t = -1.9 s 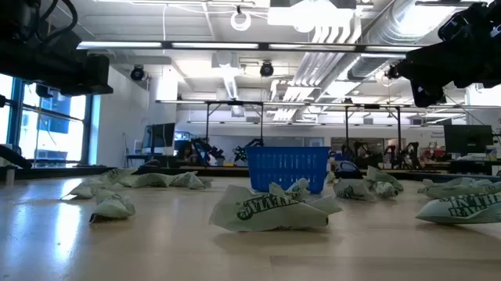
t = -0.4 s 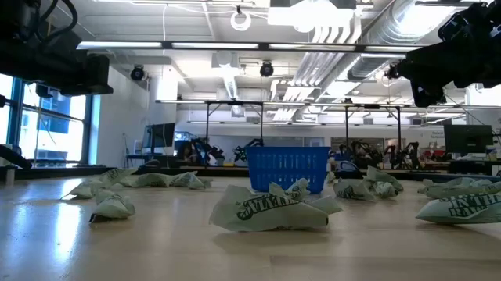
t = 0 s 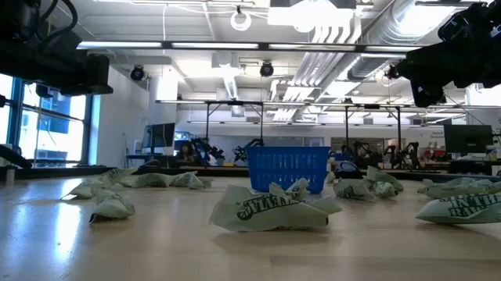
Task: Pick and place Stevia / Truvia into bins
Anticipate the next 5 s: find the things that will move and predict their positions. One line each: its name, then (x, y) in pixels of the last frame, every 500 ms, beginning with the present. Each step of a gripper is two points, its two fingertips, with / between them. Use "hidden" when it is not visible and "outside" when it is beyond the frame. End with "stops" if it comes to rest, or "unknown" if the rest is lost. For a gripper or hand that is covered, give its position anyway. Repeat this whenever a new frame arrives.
robot's left gripper: (111, 91)/(114, 90) (111, 91)/(114, 90) (113, 89)/(115, 88) (133, 76)/(133, 72) (132, 87)/(133, 83) (130, 87)/(131, 83) (125, 94)/(127, 91) (125, 95)/(127, 91) (126, 94)/(127, 91) (124, 100)/(130, 85) (124, 101)/(130, 84)
robot's right gripper: (406, 58)/(396, 69) (406, 58)/(396, 69) (406, 58)/(396, 69) (406, 58)/(396, 69) (406, 58)/(396, 69) (390, 35)/(386, 50) (385, 56)/(384, 71) (376, 96)/(386, 107) (391, 158)/(407, 163) (367, 172)/(394, 180) (384, 190)/(399, 193)

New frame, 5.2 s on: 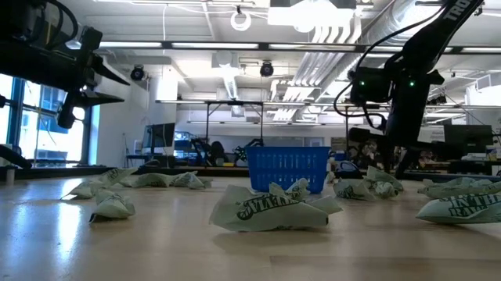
green Stevia packet: (332, 179) (332, 179) (332, 179) (332, 179) (335, 179) (340, 180) (335, 172) (288, 139) hidden hidden hidden
robot's right gripper: (390, 191)/(393, 191) (304, 121)/(304, 122) (281, 139)/(286, 142) (327, 144)/(344, 144) (319, 169)/(338, 172) (331, 182)/(347, 184) (326, 172)/(327, 173) (287, 138)/(288, 139) (315, 138)/(324, 139) (387, 158)/(385, 156) (381, 175)/(379, 174)

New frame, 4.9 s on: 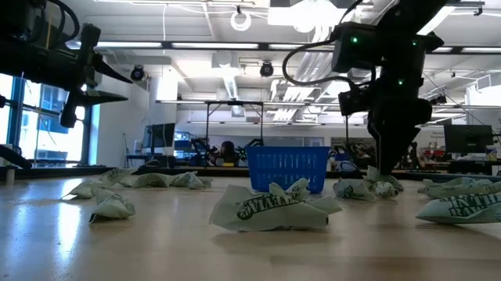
green Stevia packet: (382, 180) (383, 180) (384, 181) (371, 166) (327, 143) hidden hidden hidden hidden hidden hidden
robot's left gripper: (127, 100)/(133, 82) (126, 101)/(132, 83) (125, 101)/(132, 83) (124, 101)/(131, 84) (124, 101)/(131, 84) (129, 99)/(135, 81) (132, 92)/(136, 78) (121, 105)/(132, 89) (99, 158)/(124, 145) (102, 182)/(124, 177) (117, 180)/(120, 179)
robot's right gripper: (382, 175)/(380, 173) (375, 174)/(376, 174) (379, 181)/(379, 182) (379, 177)/(380, 177) (297, 110)/(298, 110) (290, 139)/(293, 145) (321, 121)/(324, 122) (385, 146)/(385, 142) (421, 160)/(416, 154) (412, 147)/(412, 143) (410, 146)/(410, 142)

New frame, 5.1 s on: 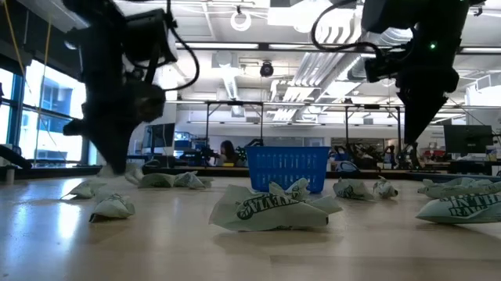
green Stevia packet: (383, 186) (383, 186) (383, 186) (383, 186) (383, 186) (383, 186) (384, 181) (392, 159) (318, 130) hidden hidden
green Stevia packet: (121, 173) (218, 103) (273, 115) hidden hidden hidden hidden hidden hidden hidden hidden
robot's left gripper: (120, 171)/(121, 171) (241, 78)/(243, 77) (282, 121)/(290, 115) (225, 103)/(238, 92) (140, 113)/(157, 105) (119, 121)/(141, 106) (113, 124)/(132, 111) (107, 126)/(126, 114) (110, 125)/(127, 113) (96, 139)/(120, 128) (65, 168)/(101, 159)
robot's right gripper: (408, 142)/(409, 139) (415, 119)/(417, 116) (426, 113)/(425, 111) (411, 108)/(394, 107) (407, 124)/(386, 120) (407, 174)/(379, 168) (396, 192)/(378, 189) (403, 174)/(402, 174) (296, 114)/(295, 115) (311, 118)/(304, 119) (359, 144)/(352, 140)

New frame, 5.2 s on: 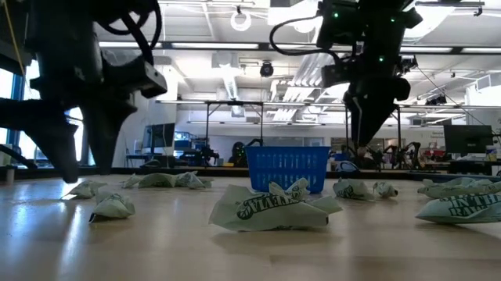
green Stevia packet: (85, 190) (99, 178) (189, 124) (280, 96) hidden hidden hidden hidden hidden hidden hidden
robot's left gripper: (70, 184)/(107, 174) (80, 196)/(91, 194) (208, 112)/(210, 110) (285, 99)/(287, 97) (265, 123)/(283, 109) (194, 104)/(208, 97) (195, 105)/(207, 100) (196, 105)/(208, 101) (192, 106)/(203, 102) (154, 112)/(164, 110) (113, 140)/(129, 128)
robot's right gripper: (361, 146)/(354, 142) (356, 134)/(350, 131) (366, 88)/(367, 88) (378, 89)/(379, 89) (392, 107)/(390, 107) (462, 137)/(435, 139) (438, 155)/(431, 155) (455, 184)/(453, 181) (459, 198)/(460, 196) (388, 136)/(388, 137) (298, 118)/(298, 118)

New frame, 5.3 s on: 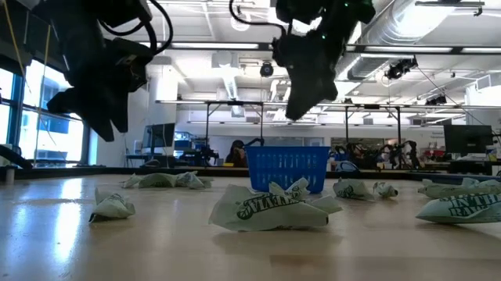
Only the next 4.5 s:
green Stevia packet: (135, 182) (135, 182) (138, 182) (150, 183) (149, 179) (179, 119) hidden hidden hidden hidden
green Stevia packet: (159, 180) (159, 180) (162, 180) (174, 178) (169, 179) stops
robot's left gripper: (111, 141)/(126, 131) (110, 150)/(131, 142) (114, 186)/(139, 180) (130, 190)/(154, 184) (136, 192)/(139, 191) (180, 122)/(182, 120) (277, 114)/(280, 110) (239, 126)/(255, 114) (189, 103)/(199, 98) (191, 103)/(201, 99)
robot's right gripper: (287, 116)/(291, 119) (319, 126)/(326, 127) (319, 130)/(327, 129) (321, 130)/(329, 129) (322, 113)/(329, 113) (335, 79)/(343, 80) (358, 80)/(363, 80) (416, 90)/(407, 94) outside outside

